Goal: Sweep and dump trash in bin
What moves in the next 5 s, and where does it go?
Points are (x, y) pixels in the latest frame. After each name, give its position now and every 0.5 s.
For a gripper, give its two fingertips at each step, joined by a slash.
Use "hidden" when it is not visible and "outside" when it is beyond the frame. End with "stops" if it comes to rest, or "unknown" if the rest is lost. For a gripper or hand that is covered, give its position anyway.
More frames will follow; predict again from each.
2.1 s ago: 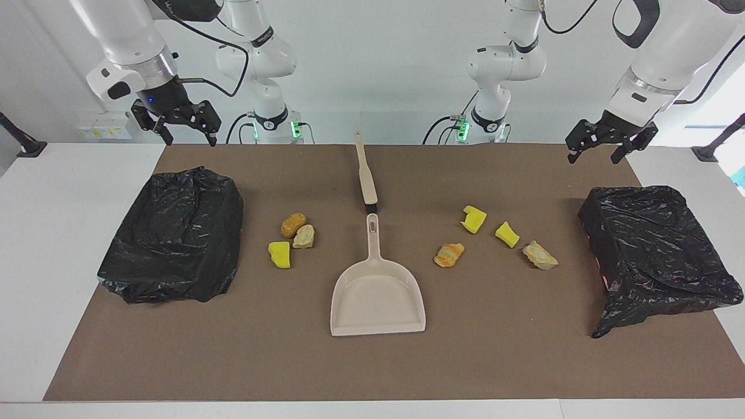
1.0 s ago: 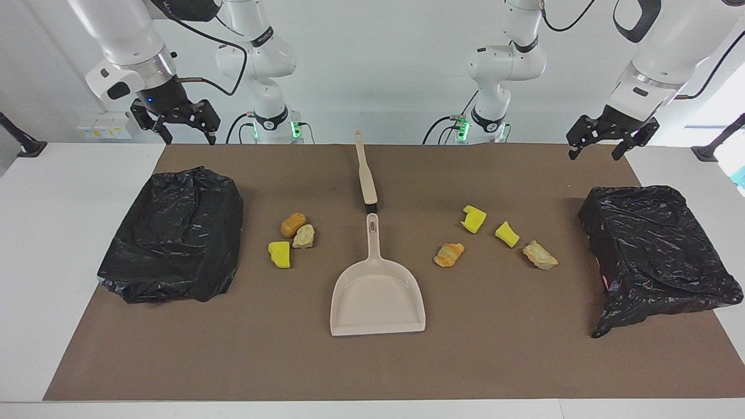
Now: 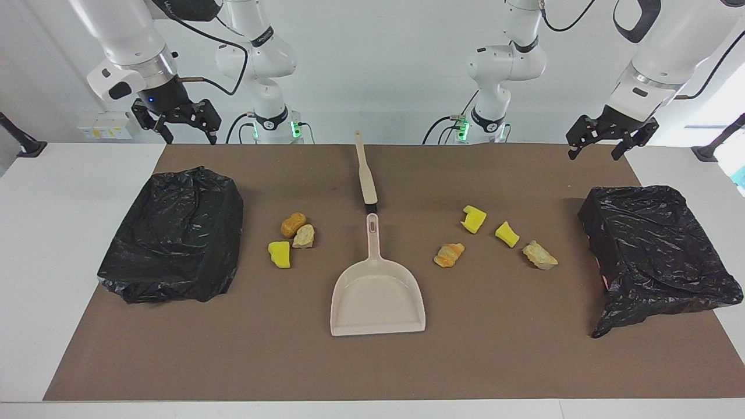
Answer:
beige hand brush: (367, 177) (367, 177) (367, 177) (367, 177) (367, 177) (367, 177) (367, 177) (367, 177) (367, 177) (410, 190) (468, 209)
robot's left gripper: (573, 157)/(614, 157) (572, 156)/(612, 156) (537, 156)/(575, 160) (454, 163)/(490, 165) (395, 159)/(428, 161) (354, 160)/(383, 160) (344, 153)/(371, 153) (346, 159)/(367, 158) (359, 159)/(367, 159) (397, 172)/(404, 169) (450, 196)/(458, 192)
robot's right gripper: (172, 141)/(213, 142) (173, 142)/(213, 143) (173, 142)/(213, 143) (173, 142)/(213, 143) (174, 142)/(214, 143) (175, 143)/(215, 144) (176, 142)/(216, 143) (177, 142)/(216, 143) (177, 142)/(217, 143) (188, 146)/(229, 146) (265, 185)/(303, 189)

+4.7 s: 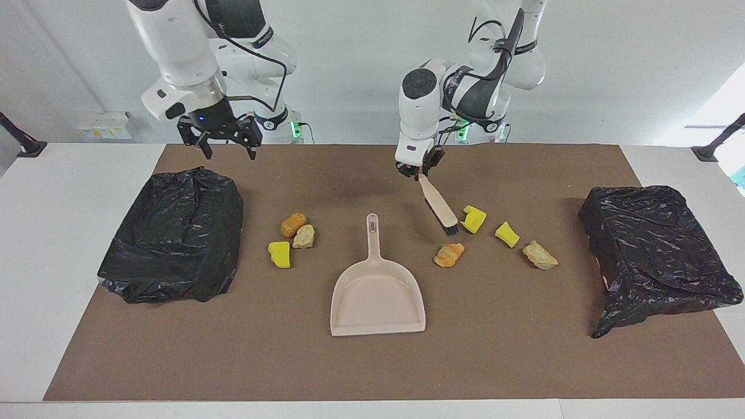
beige hand brush: (434, 198) (487, 215) (540, 232) (571, 235) (566, 233) (516, 227) (489, 222) (500, 221) (507, 218) (482, 213) (420, 196)
beige dustpan: (377, 286) (377, 286) (377, 286) (377, 286) (377, 286) (369, 288) (360, 276) (367, 243) (379, 224) (387, 222) (388, 222)
notched yellow sponge piece: (474, 218) (474, 218) (474, 218) (474, 218) (474, 218) (471, 218) (459, 217) (453, 216) (453, 216) (444, 218) (387, 210)
yellow and green sponge piece: (506, 234) (506, 234) (506, 234) (506, 234) (506, 234) (490, 223) (473, 216) (469, 215) (470, 215) (461, 214) (402, 203)
long pale bread piece: (539, 255) (539, 255) (539, 255) (539, 255) (539, 255) (501, 244) (477, 239) (472, 238) (474, 239) (469, 237) (408, 222)
robot's left gripper: (415, 179)/(423, 176) (471, 203)/(479, 200) (522, 214)/(531, 211) (566, 217)/(575, 216) (544, 211)/(553, 211) (500, 206)/(508, 205) (471, 201)/(479, 200) (492, 201)/(500, 201) (496, 195)/(504, 195) (463, 191)/(471, 191) (408, 175)/(415, 175)
robot's right gripper: (212, 157)/(253, 158) (295, 202)/(331, 207) (339, 228)/(373, 232) (359, 236)/(391, 235) (364, 238)/(383, 237) (363, 238)/(374, 237) (314, 215)/(324, 209) (314, 210)/(319, 201) (332, 206)/(335, 197) (340, 205)/(343, 197) (340, 205)/(344, 197)

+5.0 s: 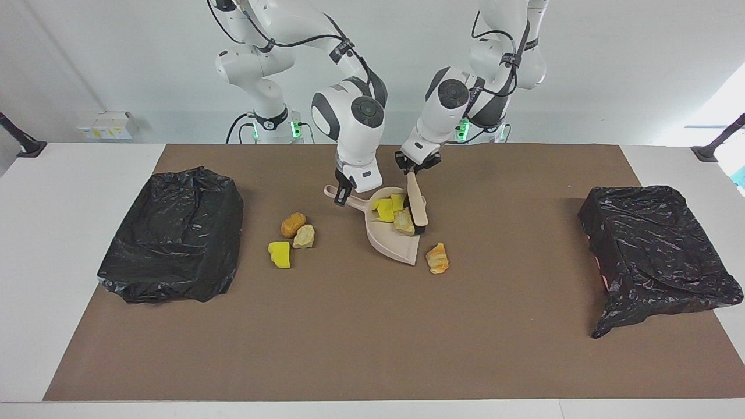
beige hand brush: (416, 194) (416, 197) (452, 218) (455, 237) (438, 218) (469, 234) (468, 231) (414, 196) (412, 192) stops
beige dustpan: (388, 222) (388, 222) (388, 222) (388, 223) (389, 225) (376, 231) (343, 230) (208, 208) (161, 207) (144, 209) (143, 211)
notched yellow sponge piece: (383, 210) (382, 212) (385, 216) (385, 216) (385, 210) (373, 214) (342, 211) (214, 186) (161, 188) (144, 192) (148, 197)
yellow and green sponge piece: (398, 203) (398, 204) (415, 212) (417, 213) (410, 205) (400, 211) (373, 208) (248, 184) (196, 185) (173, 187) (172, 188)
long pale bread piece: (404, 221) (400, 226) (407, 230) (407, 230) (405, 220) (392, 227) (362, 224) (232, 201) (186, 201) (175, 204) (204, 200)
orange croissant piece: (436, 258) (436, 258) (436, 258) (436, 258) (401, 240) (387, 247) (355, 246) (217, 227) (175, 226) (166, 227) (189, 233)
robot's left gripper: (405, 174)/(413, 174) (423, 186)/(431, 185) (452, 215)/(460, 215) (418, 191)/(426, 193) (433, 196)/(441, 197) (462, 213)/(470, 213) (435, 204)/(443, 203) (403, 178)/(411, 177) (400, 182)/(421, 179) (440, 206)/(470, 203) (500, 206)/(533, 206)
robot's right gripper: (340, 205)/(344, 197) (340, 205)/(344, 197) (340, 205)/(344, 197) (340, 207)/(344, 199) (340, 208)/(344, 200) (321, 209)/(326, 202) (244, 195)/(251, 186) (147, 181)/(156, 172) (77, 181)/(85, 172) (65, 193)/(69, 183) (70, 199)/(71, 188)

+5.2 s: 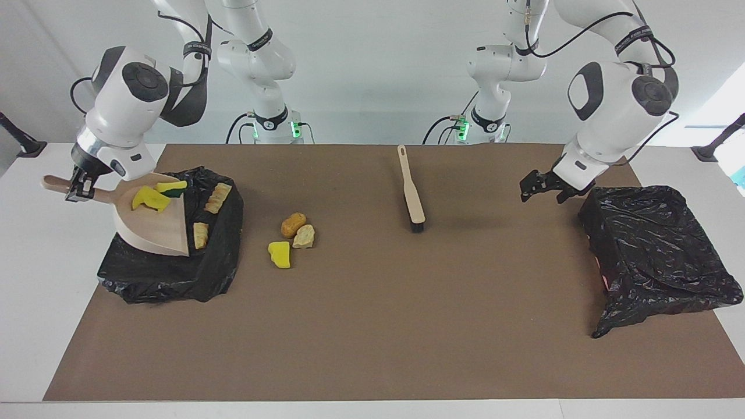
beige dustpan: (142, 212) (137, 204) (145, 188) (183, 166) (234, 170) (294, 208) (365, 243) (415, 284) stops
notched yellow sponge piece: (149, 199) (174, 209) (194, 213) stops
yellow and green sponge piece: (172, 189) (183, 198) (193, 199) stops
robot's left gripper: (523, 200)/(556, 201) (556, 179)/(592, 182) (569, 165)/(607, 167) (569, 165)/(608, 167) (570, 165)/(609, 166) (570, 164)/(609, 165) (570, 164)/(609, 165) (572, 164)/(611, 165) (574, 162)/(613, 162) (573, 162)/(612, 162) (561, 167)/(601, 169)
robot's right gripper: (69, 199)/(71, 187) (67, 186)/(69, 174) (90, 162)/(92, 150) (151, 124)/(156, 114) (238, 148)/(248, 143) (320, 179)/(332, 178) (378, 218)/(389, 217) (396, 232)/(407, 232) (399, 239)/(410, 238) (391, 232)/(420, 229) (374, 184)/(410, 180)

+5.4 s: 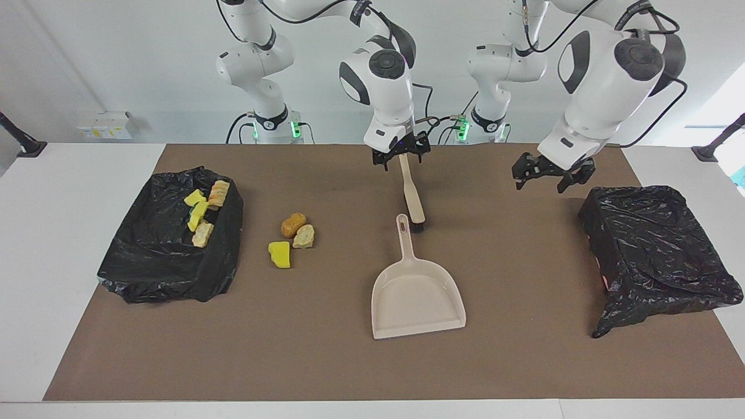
beige hand brush: (411, 191) (411, 191) (411, 191) (408, 190) (382, 183) (319, 189) (270, 215) (263, 225) (287, 222) (335, 213) (351, 204)
beige dustpan: (417, 289) (417, 289) (417, 289) (417, 289) (421, 289) (429, 292) (430, 289) (421, 271) (408, 254) (385, 227) (378, 220)
brown bread roll: (293, 223) (293, 223) (293, 223) (293, 223) (293, 223) (293, 223) (293, 223) (294, 223) (303, 220) (347, 203) (362, 201)
small pale bread chunk: (304, 236) (304, 236) (304, 236) (304, 236) (304, 236) (304, 236) (304, 236) (305, 236) (318, 233) (363, 216) (379, 212)
yellow sponge piece: (279, 254) (279, 254) (279, 254) (279, 254) (279, 254) (279, 254) (279, 254) (282, 254) (303, 249) (356, 233) (379, 231)
robot's left gripper: (514, 190)/(553, 193) (450, 225)/(487, 225) (410, 237)/(444, 236) (392, 241)/(423, 239) (402, 243)/(412, 242) (421, 245)/(432, 245) (452, 238)/(463, 243) (461, 232)/(468, 240) (435, 220)/(438, 229) (423, 202)/(425, 210) (413, 205)/(415, 212)
robot's right gripper: (387, 168)/(417, 161) (391, 173)/(418, 165) (393, 174)/(417, 166) (399, 172)/(406, 170) (373, 162)/(381, 160) (311, 160)/(320, 159) (259, 189)/(269, 188) (262, 198)/(271, 199) (296, 193)/(304, 193) (335, 189)/(343, 188) (338, 179)/(347, 178)

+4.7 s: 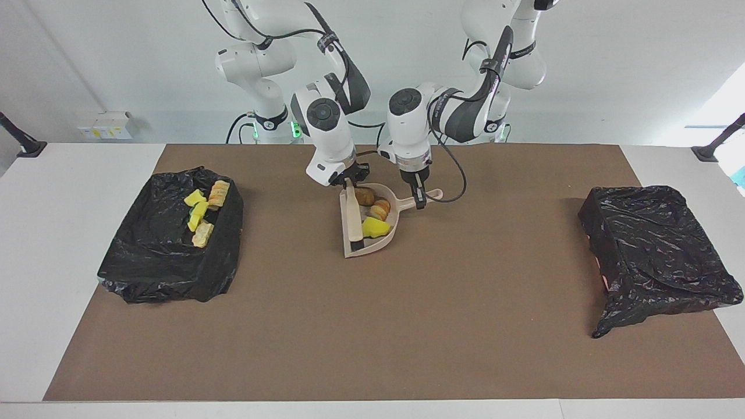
beige hand brush: (353, 210) (345, 196) (331, 176) (377, 171) (387, 173) (381, 175) (378, 176) stops
beige dustpan: (377, 218) (384, 225) (400, 239) (445, 243) (485, 239) (572, 230) (633, 229) (703, 227) (723, 218) (736, 209) (728, 200)
brown bread roll: (363, 197) (367, 205) (380, 217) (421, 219) (459, 213) (543, 203) (598, 203) (655, 209) (638, 224) (625, 236) (625, 236)
small pale bread chunk: (380, 210) (385, 217) (401, 229) (445, 233) (483, 229) (567, 220) (625, 219) (686, 220) (661, 228) (641, 234) (641, 234)
yellow sponge piece: (375, 227) (385, 236) (403, 249) (452, 256) (492, 252) (579, 244) (640, 241) (706, 240) (695, 242) (687, 245) (690, 255)
robot's left gripper: (417, 201)/(419, 209) (418, 209)/(421, 217) (446, 222)/(450, 231) (496, 225)/(501, 235) (574, 221)/(580, 231) (647, 212)/(654, 222) (726, 198)/(735, 207) outside outside outside outside
robot's right gripper: (346, 187)/(354, 186) (321, 177)/(331, 176) (329, 147)/(338, 147) (375, 151)/(383, 151) (378, 155)/(386, 155) (373, 154)/(380, 154) (370, 157)/(377, 157) (369, 158)/(378, 158) (359, 165)/(387, 166) (320, 194)/(352, 194) (293, 212)/(328, 214)

